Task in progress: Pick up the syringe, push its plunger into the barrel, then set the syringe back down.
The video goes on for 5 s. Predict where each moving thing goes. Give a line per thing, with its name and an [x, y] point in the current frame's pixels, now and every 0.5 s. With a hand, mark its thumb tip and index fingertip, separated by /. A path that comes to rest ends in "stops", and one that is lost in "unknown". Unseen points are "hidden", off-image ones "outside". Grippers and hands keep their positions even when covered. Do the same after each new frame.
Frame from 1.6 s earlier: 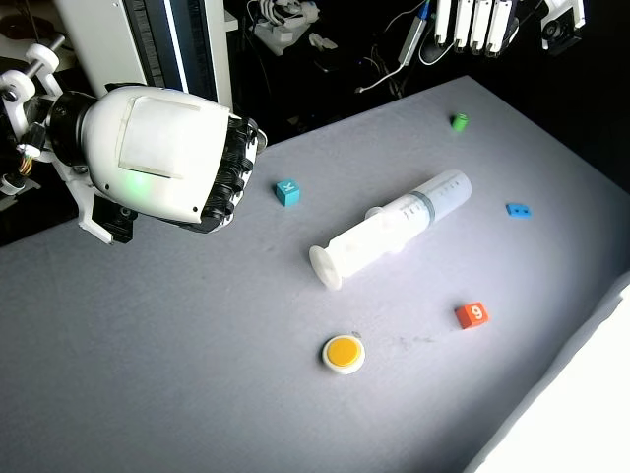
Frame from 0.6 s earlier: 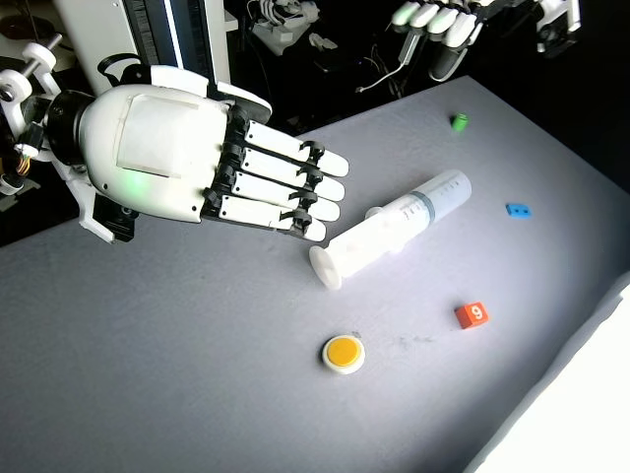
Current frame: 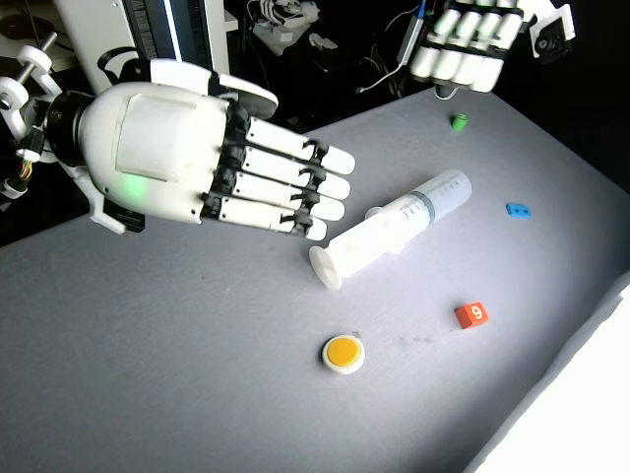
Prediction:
large translucent plastic syringe: [392, 226] [392, 226] [392, 226] [392, 226] [392, 226] [391, 225] [386, 221] [382, 218] [385, 209] [399, 192] [409, 181]
left robot hand: [275, 104]/[353, 165] [272, 89]/[356, 156] [270, 73]/[359, 147] [269, 64]/[361, 140] [268, 60]/[362, 134] [268, 56]/[363, 129] [267, 58]/[362, 130] [267, 59]/[362, 131] [278, 64]/[367, 149] [307, 74]/[381, 191] [336, 89]/[394, 229]
right robot hand: [441, 95]/[418, 76] [420, 109]/[427, 123] [400, 123]/[436, 170] [391, 140]/[438, 201] [389, 159]/[436, 221] [387, 175]/[432, 237] [386, 176]/[422, 233] [384, 178]/[412, 230] [385, 170]/[412, 220] [390, 148]/[425, 201] [393, 133]/[434, 188]

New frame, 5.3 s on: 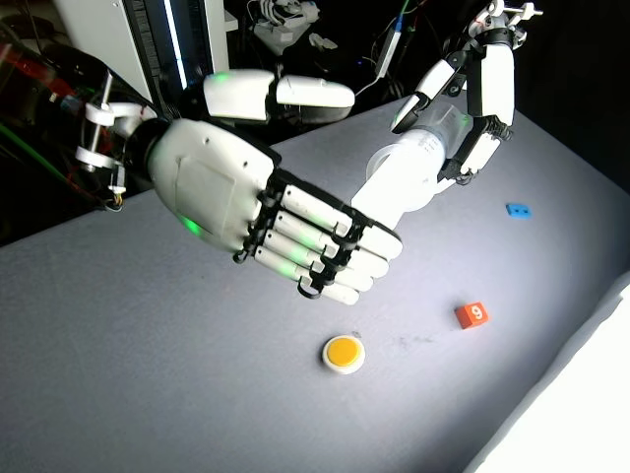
large translucent plastic syringe: [411, 178] [412, 175] [416, 170] [419, 162] [420, 156] [420, 153] [418, 155] [415, 161] [405, 186] [400, 213] [395, 214]
left robot hand: [352, 102]/[401, 248] [369, 117]/[411, 245] [377, 109]/[416, 232] [385, 96]/[423, 213] [393, 81]/[430, 187] [396, 68]/[432, 167] [380, 66]/[423, 165] [347, 73]/[407, 173] [304, 118]/[369, 201] [297, 133]/[359, 209] [298, 127]/[361, 199]
right robot hand: [394, 130]/[436, 186] [395, 132]/[436, 186] [396, 133]/[437, 186] [396, 133]/[437, 185] [395, 132]/[433, 184] [393, 131]/[430, 183] [391, 132]/[427, 185] [388, 136]/[425, 189] [384, 161]/[412, 212] [381, 189]/[408, 238] [376, 192]/[402, 241]

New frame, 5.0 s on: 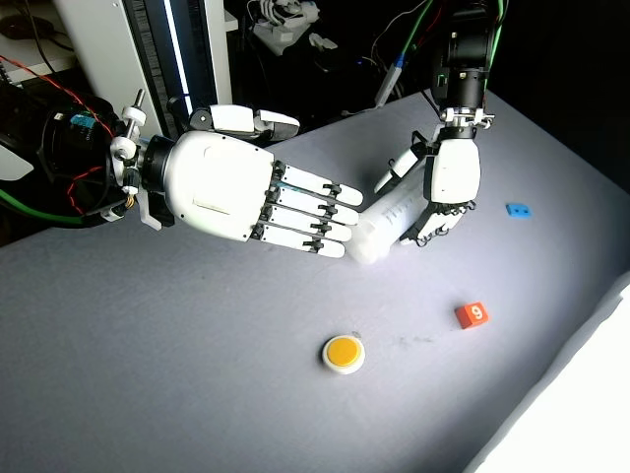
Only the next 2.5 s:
left robot hand: [298, 127]/[361, 199] [299, 129]/[362, 201] [299, 129]/[362, 201] [299, 135]/[328, 191] [298, 142]/[298, 182] [295, 155]/[285, 174]
right robot hand: [376, 192]/[402, 241] [362, 189]/[424, 262] [387, 155]/[468, 230] [393, 117]/[431, 146] [397, 85]/[404, 78] [396, 74]/[409, 66]

